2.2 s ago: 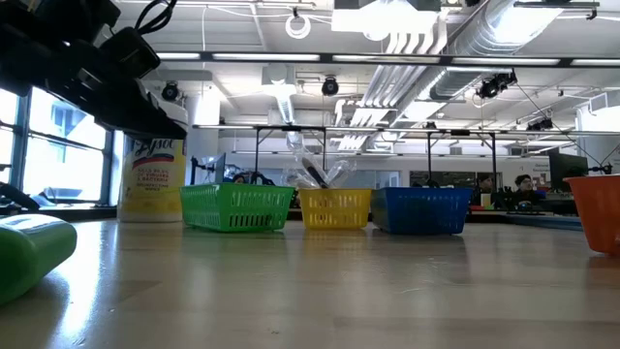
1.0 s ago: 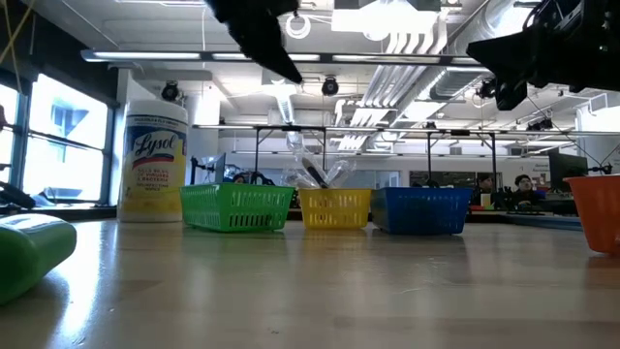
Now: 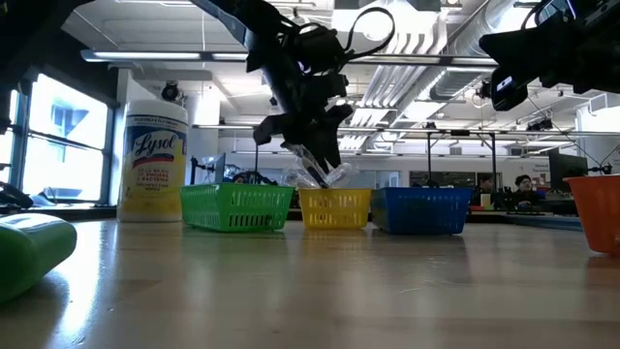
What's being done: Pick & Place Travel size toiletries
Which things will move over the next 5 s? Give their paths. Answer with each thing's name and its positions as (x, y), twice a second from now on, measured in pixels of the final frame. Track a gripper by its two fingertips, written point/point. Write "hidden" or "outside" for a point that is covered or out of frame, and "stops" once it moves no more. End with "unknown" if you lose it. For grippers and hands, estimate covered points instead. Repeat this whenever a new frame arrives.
long toiletry in clear wrapper: (331, 184) (333, 188) (331, 190) (346, 162) (354, 133) (349, 101) (326, 126) (311, 147) (327, 159) (347, 174) (347, 175)
robot's left gripper: (336, 170)/(325, 175) (341, 179)/(330, 184) (338, 194)/(327, 199) (339, 185)/(338, 186) (379, 120)/(379, 120) (356, 98)/(356, 98) (325, 118)/(325, 118) (314, 141)/(314, 141) (328, 152)/(336, 150) (342, 158)/(342, 157) (358, 128)/(359, 128)

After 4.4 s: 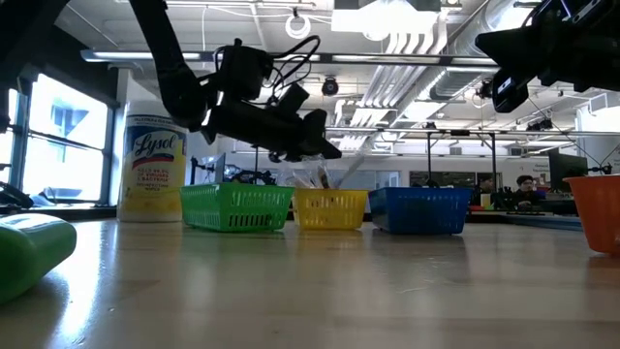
long toiletry in clear wrapper: (347, 174) (347, 174) (348, 175) (348, 176) (348, 177) (347, 175) (354, 154) (345, 151) (333, 154) (320, 156) (318, 164)
robot's left gripper: (339, 157)/(341, 157) (352, 138)/(353, 138) (362, 145)/(365, 144) (362, 156)/(368, 160) (363, 165)/(366, 169) (363, 167)/(363, 167) (371, 135)/(371, 135) (364, 141)/(364, 141) (345, 136)/(345, 136) (316, 154)/(315, 155) (323, 167)/(322, 167)

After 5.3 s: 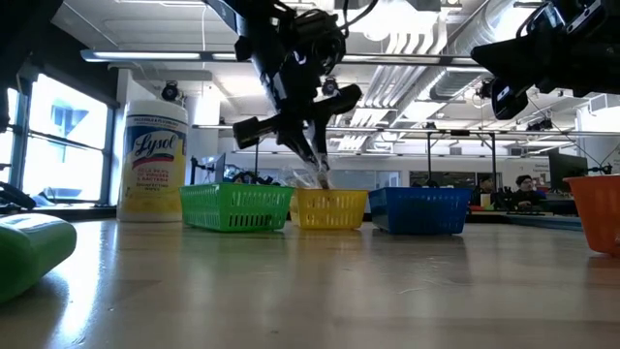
long toiletry in clear wrapper: (319, 169) (325, 180) (334, 184) (344, 187) stops
robot's left gripper: (323, 172)/(319, 173) (328, 170)/(315, 175) (328, 137)/(312, 143) (290, 43)/(287, 43) outside (150, 29)/(150, 29) (131, 65)/(131, 65) (128, 81)/(128, 81) (128, 81)/(128, 81) (128, 81)/(128, 81) (123, 80)/(123, 80)
robot's right gripper: (472, 54)/(472, 54) (472, 54)/(472, 54) (472, 52)/(472, 52) (473, 52)/(473, 52) (474, 51)/(474, 51) (472, 51)/(472, 51) (473, 63)/(473, 63) (468, 75)/(468, 75) (410, 52)/(410, 52) (286, 29)/(286, 29) outside/(246, 27)

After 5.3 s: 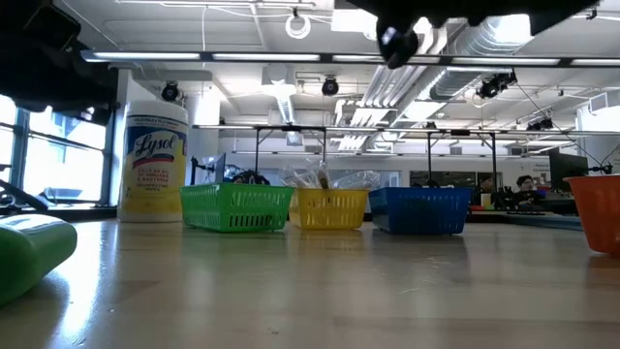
green travel-size bottle: (25, 256) (25, 256) (25, 256) (25, 256) (15, 262) (27, 262) (67, 84) (158, 36) (262, 21) (325, 31) (363, 12)
robot's left gripper: (109, 97)/(109, 97) (103, 98)/(99, 97) (119, 135)/(24, 114) (71, 161)/outside (67, 238)/outside (61, 269)/outside (80, 165)/outside (219, 9)/outside (272, 34)/(263, 25) (331, 44)/(331, 34) (373, 18)/(374, 8)
robot's right gripper: outside (416, 9)/(416, 9) (449, 26)/(448, 27) (451, 27)/(451, 27) (452, 27)/(451, 28) (451, 30)/(451, 31) (451, 30)/(451, 30) (451, 30)/(451, 30) (443, 38)/(441, 41) (435, 7)/(423, 31) outside/(400, 24)

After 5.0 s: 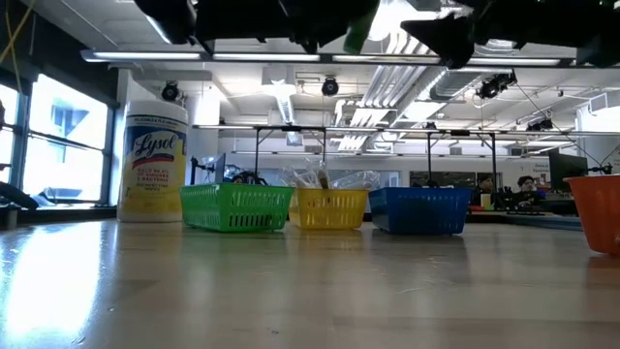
green travel-size bottle: (363, 12) (364, 10) (364, 15) (366, 19) (374, 25) (397, 28) (443, 16) (490, 4) (497, 25) (451, 60) (407, 133)
robot's left gripper: (373, 18)/(374, 8) (375, 15)/(376, 5) (375, 19)/(377, 10) (374, 28)/(376, 18) (334, 58)/(329, 40) (233, 19)/(226, 7) (190, 77)/(190, 77) (184, 102)/(184, 102) stops
robot's right gripper: outside/(400, 24) outside/(365, 13) outside/(354, 8) outside/(354, 4) outside/(358, 4) outside/(363, 6) outside outside outside/(477, 2) (435, 35)/(437, 50) (384, 109)/(394, 122)

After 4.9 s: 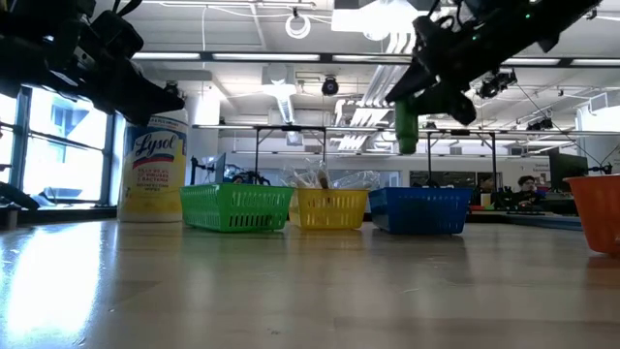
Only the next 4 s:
green travel-size bottle: (406, 122) (412, 175) (432, 190) stops
robot's left gripper: (184, 103)/(184, 103) (182, 105)/(182, 105) (182, 106)/(182, 105) (180, 110)/(180, 110) (190, 103)/(190, 103) (188, 98)/(187, 98) (184, 106)/(184, 106) (175, 129)/(175, 129) (176, 130)/(176, 130)
robot's right gripper: (388, 98)/(396, 110) (395, 147)/(404, 158) (402, 161)/(406, 165) outside (495, 13)/(495, 14) (479, 59)/(479, 59) (479, 66)/(479, 66) (479, 77)/(479, 77) (476, 90)/(475, 90)

